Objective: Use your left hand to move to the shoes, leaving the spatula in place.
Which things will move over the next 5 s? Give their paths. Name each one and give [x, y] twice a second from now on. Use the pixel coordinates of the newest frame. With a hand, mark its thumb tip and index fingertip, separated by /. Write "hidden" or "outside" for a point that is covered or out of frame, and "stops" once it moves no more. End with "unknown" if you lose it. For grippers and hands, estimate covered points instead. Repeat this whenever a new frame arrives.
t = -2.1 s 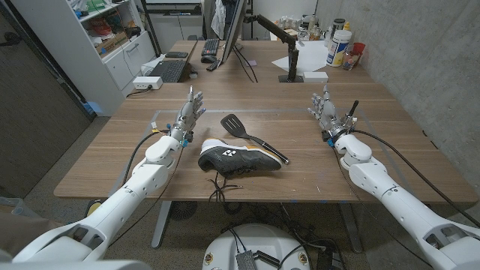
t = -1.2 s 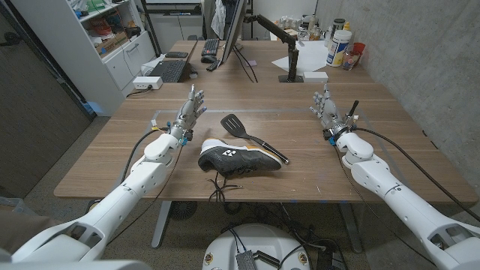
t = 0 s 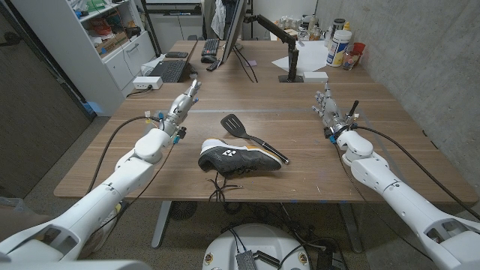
left robot hand: [196, 80]/[200, 83] [200, 79]/[203, 79] [206, 82]/[208, 78] [210, 83]/[212, 76] [214, 82]/[217, 74] [218, 82]/[221, 72] [221, 86]/[226, 74] [224, 89]/[231, 75] [226, 95]/[233, 80] [226, 102]/[234, 87] [226, 106]/[235, 90]

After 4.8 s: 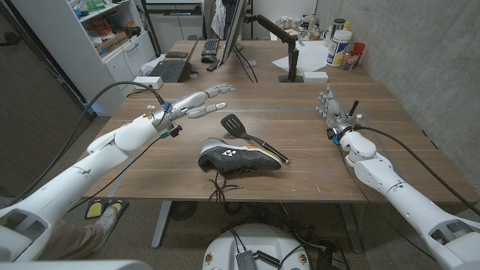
left robot hand: [226, 105]/[235, 89] [226, 108]/[236, 92] [227, 111]/[238, 94] [229, 116]/[241, 97] [230, 120]/[244, 99] [230, 125]/[245, 103] [230, 129]/[245, 107] [230, 134]/[246, 111] [230, 140]/[247, 116] [231, 145]/[248, 121] [234, 150]/[250, 125]

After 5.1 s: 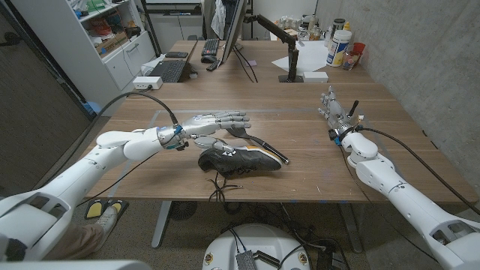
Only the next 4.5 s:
left robot hand: [235, 151]/[251, 126] [235, 154]/[253, 129] [237, 154]/[253, 130] [236, 156]/[252, 133] [235, 158]/[252, 135] stops

